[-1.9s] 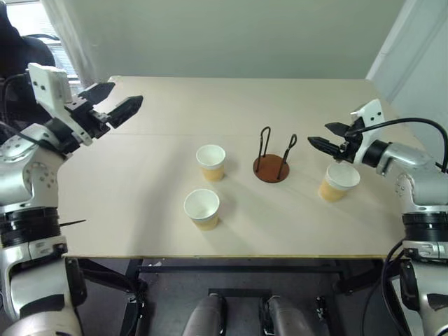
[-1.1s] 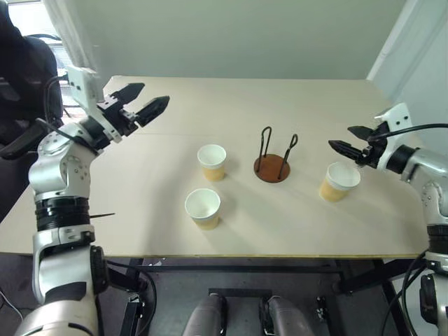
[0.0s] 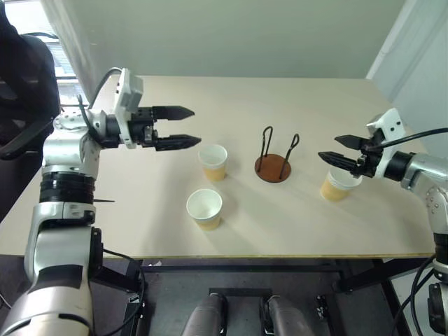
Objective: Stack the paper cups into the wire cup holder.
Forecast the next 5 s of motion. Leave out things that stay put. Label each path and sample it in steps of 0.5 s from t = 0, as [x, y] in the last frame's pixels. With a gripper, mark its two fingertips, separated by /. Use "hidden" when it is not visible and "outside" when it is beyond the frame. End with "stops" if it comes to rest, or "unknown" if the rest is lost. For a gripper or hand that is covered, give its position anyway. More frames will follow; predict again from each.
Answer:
wire cup holder with wooden base: [274, 160] [274, 160] [274, 160] [274, 160] [273, 158] [273, 155] [271, 167] [270, 172] stops
left gripper: [195, 113]/[202, 139] [198, 110]/[202, 139] [197, 108]/[201, 139] [195, 110]/[199, 139] [195, 109]/[198, 139] [193, 111]/[197, 139] [190, 109]/[195, 137] [190, 111]/[194, 139] [191, 125]/[192, 154] [193, 134]/[192, 163] [201, 136]/[199, 165]
right gripper: [334, 139]/[318, 153] [311, 144]/[296, 160] [302, 151]/[288, 168] [293, 145]/[281, 162] [288, 147]/[277, 159] [282, 151]/[279, 154] [280, 161]/[278, 164] [279, 165]/[277, 168] [281, 163]/[278, 169] [285, 160]/[281, 172] [311, 147]/[300, 173]

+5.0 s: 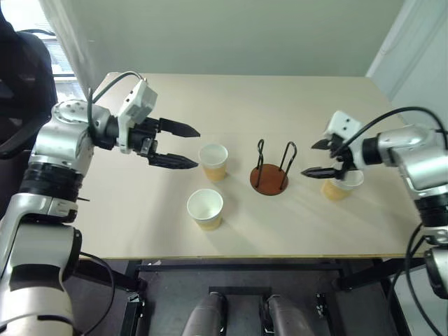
yellow and white paper cup: [339, 182] [339, 182] [339, 182] [341, 181] [344, 177] [346, 176] [335, 147] [308, 119] [292, 128] [283, 144] [275, 162]
left gripper: [201, 136]/[199, 165] [212, 135]/[208, 165] [215, 134]/[211, 165] [213, 134]/[209, 164] [210, 133]/[206, 163] [209, 133]/[206, 162] [204, 139]/[202, 168] [209, 137]/[206, 165] [208, 135]/[206, 164] stops
right gripper: [311, 147]/[300, 173] [342, 156]/[337, 188] [354, 165]/[354, 199] [355, 171]/[357, 198] [357, 178]/[358, 190] [354, 182]/[354, 187] [346, 152]/[345, 158] [320, 123]/[318, 131] [304, 132]/[302, 140] [293, 133]/[294, 149] [281, 124]/[286, 156]

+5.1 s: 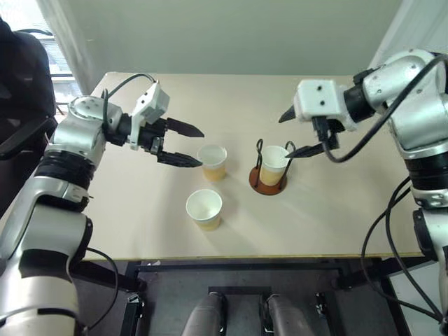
yellow and white paper cup: [213, 162] [213, 162] [213, 162] [213, 162] [214, 160] [206, 155] [208, 140] [233, 128] [258, 117] [271, 118] [276, 129]
left gripper: [204, 136]/[203, 165] [202, 135]/[195, 164] [204, 138]/[191, 166] [211, 147]/[197, 173] [209, 153]/[194, 177] [202, 154]/[194, 167] [204, 143]/[200, 149] [229, 133]/[225, 139] [254, 122]/[249, 129] [268, 124]/[263, 131] [271, 134]/[265, 140]
right gripper: [279, 123]/[284, 157] [301, 120]/[300, 152] [317, 119]/[311, 150] [317, 118]/[312, 149] [320, 118]/[315, 149] [327, 121]/[323, 152] [330, 126]/[328, 156] [333, 123]/[332, 155] [336, 121]/[336, 154] [343, 120]/[344, 153] [343, 123]/[345, 156]

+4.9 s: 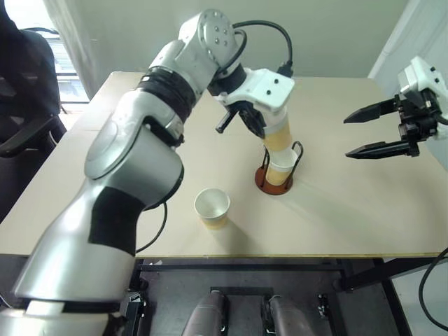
yellow and white paper cup: [275, 127] [278, 135] [283, 150] [282, 160] stops
yellow and white paper cup: [212, 209] [212, 209] [212, 209] [212, 209] [212, 209] [212, 209] [212, 209] [212, 209] [215, 208] [222, 204] [228, 195]
left gripper: [270, 132]/[265, 139] [273, 136]/[266, 144] [278, 129]/[257, 156] [284, 128]/[263, 156] [232, 144]/[204, 169] [215, 174]/[180, 195] [210, 193]/[174, 210] [214, 200]/[178, 215] [218, 204]/[187, 215] [217, 205]/[201, 210] [217, 198]/[212, 200]
right gripper: [344, 122]/[345, 155] [344, 125]/[346, 158] [348, 127]/[350, 160] [350, 128]/[351, 161] [345, 138]/[350, 171] [344, 138]/[348, 171] [341, 138]/[346, 171] [338, 139]/[343, 172] [336, 141]/[340, 173] [334, 143]/[338, 175] [333, 144]/[337, 174]

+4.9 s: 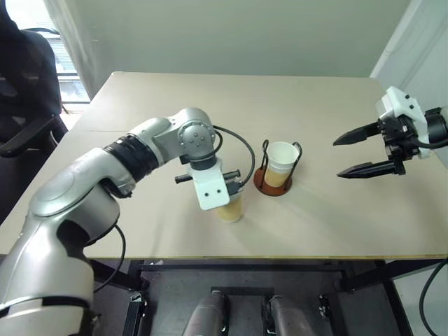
wire cup holder with wooden base: [276, 172] [276, 172] [276, 172] [276, 172] [276, 172] [276, 172] [276, 172] [274, 173] [270, 172] [267, 171] [262, 170]
yellow and white paper cup: [279, 166] [279, 166] [279, 166] [279, 166] [279, 166] [279, 166] [279, 166] [277, 167] [273, 168] [269, 166] [264, 165]
yellow and white paper cup: [281, 160] [281, 160] [281, 160] [281, 160] [281, 160] [281, 160] [281, 160] [279, 162] [274, 162] [270, 160] [266, 159]
yellow and white paper cup: [227, 200] [236, 160] [244, 120] [266, 108] [275, 114] [274, 134] [280, 142] [280, 151] [276, 155] [271, 154] [266, 153]
left gripper: [216, 203]/[210, 205] [227, 166]/[222, 170] [239, 129]/[234, 134] [260, 117]/[256, 123] [268, 121]/[263, 127] [267, 138]/[262, 144] [274, 136]/[264, 145] [276, 120]/[260, 141] [205, 103]/[206, 132] [128, 103]/[149, 126] [128, 105]/[150, 128]
right gripper: [333, 144]/[337, 175] [334, 139]/[338, 170] [336, 134]/[339, 165] [344, 135]/[348, 166] [345, 140]/[349, 171] [344, 144]/[349, 175] [347, 142]/[351, 173] [347, 142]/[351, 173] [343, 137]/[346, 169] [336, 127]/[336, 157] [322, 125]/[322, 155]

